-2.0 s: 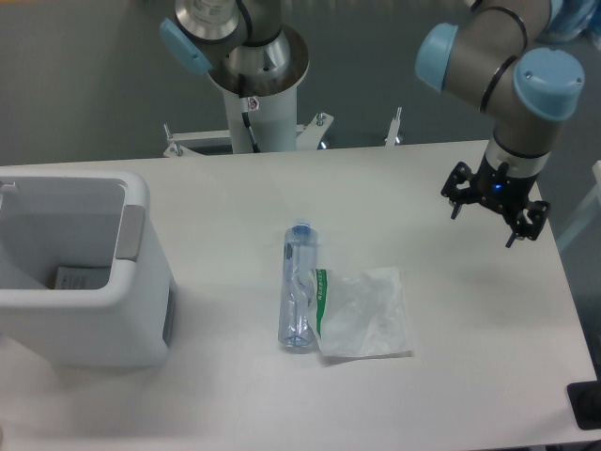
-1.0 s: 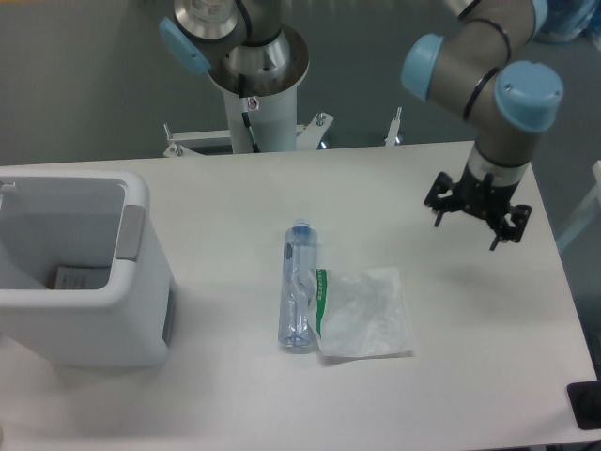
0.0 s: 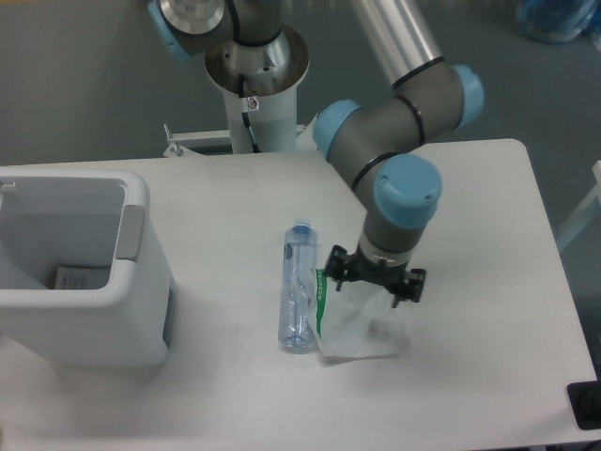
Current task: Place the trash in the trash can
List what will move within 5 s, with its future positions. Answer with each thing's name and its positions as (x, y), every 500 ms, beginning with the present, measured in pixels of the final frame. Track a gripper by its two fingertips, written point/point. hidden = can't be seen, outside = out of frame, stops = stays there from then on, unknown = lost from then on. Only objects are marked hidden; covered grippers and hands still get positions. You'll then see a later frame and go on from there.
white plastic bag with green stripe: (362, 313) (362, 313) (362, 313) (375, 316) (375, 316) (375, 316) (375, 316) (374, 318) (367, 321) (357, 318) (360, 313)
gripper: (395, 302)/(344, 288) (354, 299)/(306, 281) (349, 297)/(314, 284) (343, 291)/(338, 290) (368, 292)/(344, 284) (397, 294)/(357, 272) (403, 301)/(368, 275) (411, 316)/(369, 289) (388, 320)/(349, 291) (373, 312)/(362, 304) (381, 310)/(373, 305)

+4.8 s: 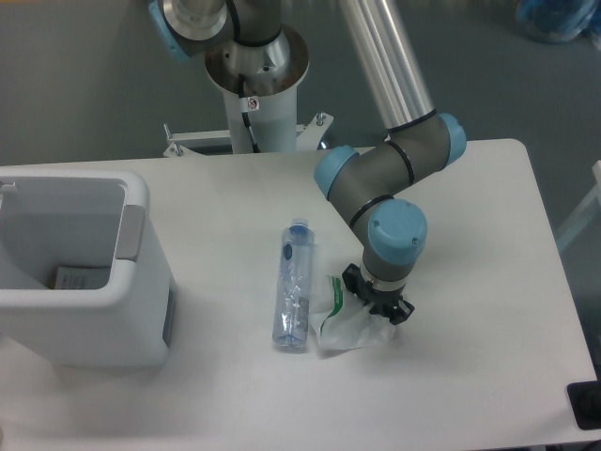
white plastic bag with green stripe: (355, 314) (369, 315) (379, 327) (373, 331) (279, 288) (137, 240) (67, 230) (45, 238) (49, 235) stops
gripper: (377, 312)/(370, 306) (394, 309)/(386, 303) (420, 316)/(410, 313) (399, 324)/(387, 323) (311, 293)/(295, 290) (186, 251)/(167, 246) (77, 229)/(60, 222) (85, 227)/(25, 197) (84, 211)/(19, 179) (274, 226)/(201, 214) (364, 299)/(299, 292)

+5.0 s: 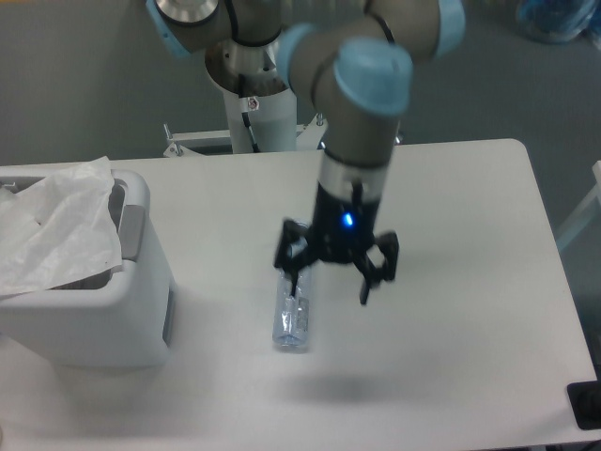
clear plastic bottle: (294, 287) (294, 287) (294, 287) (295, 288) (295, 288) (296, 289) (270, 276) (244, 263) (218, 250) (112, 227) (21, 214)
gripper: (364, 299)/(299, 292) (356, 337)/(301, 330) (329, 320)/(279, 311) (318, 328)/(270, 318) (312, 329)/(281, 322) (311, 334)/(287, 328) (330, 358)/(299, 352) (311, 355)/(272, 343) (224, 302)/(181, 282) (104, 246)/(59, 217) outside

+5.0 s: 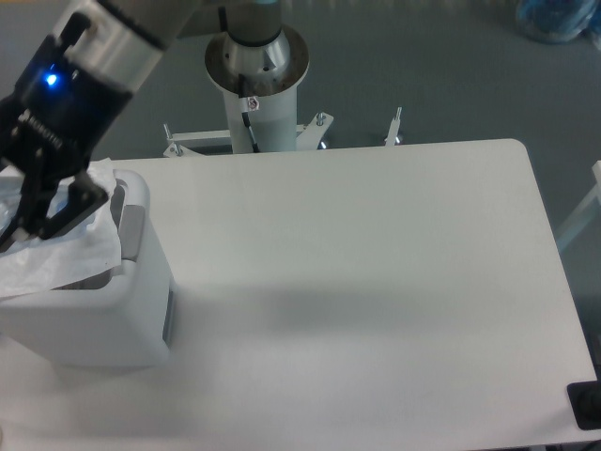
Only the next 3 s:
white plastic bag with green stripe: (53, 232) (54, 248) (57, 269) (66, 279) stops
clear plastic bottle: (21, 214) (23, 253) (26, 261) (77, 276) (91, 281) stops
gripper: outside outside (13, 314)/outside (39, 276)/outside (179, 259)/(108, 217) (357, 257)/(287, 241) (450, 262)/(385, 258)

